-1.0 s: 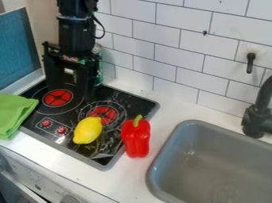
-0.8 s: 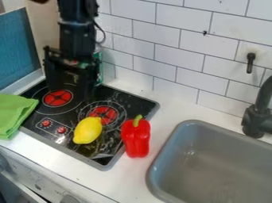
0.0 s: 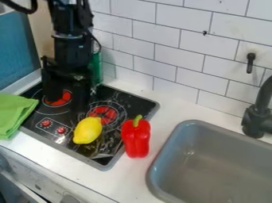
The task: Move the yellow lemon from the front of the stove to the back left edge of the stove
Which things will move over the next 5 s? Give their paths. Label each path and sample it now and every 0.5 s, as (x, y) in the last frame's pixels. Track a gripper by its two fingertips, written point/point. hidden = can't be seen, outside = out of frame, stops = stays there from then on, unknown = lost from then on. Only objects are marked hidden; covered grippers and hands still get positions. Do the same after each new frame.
yellow lemon: (88, 131) (88, 131) (88, 131) (88, 130) (81, 119) (62, 90) (52, 85) (48, 85) (43, 85) (42, 85) (40, 86)
black robot gripper: (51, 102)/(79, 111) (59, 114)/(85, 125) (70, 129)/(95, 140) (74, 131)/(97, 142) (68, 122)/(91, 131) (49, 97)/(74, 101) (39, 90)/(64, 95) (36, 91)/(59, 95) (31, 90)/(54, 93) (29, 92)/(53, 94) (24, 94)/(48, 95)

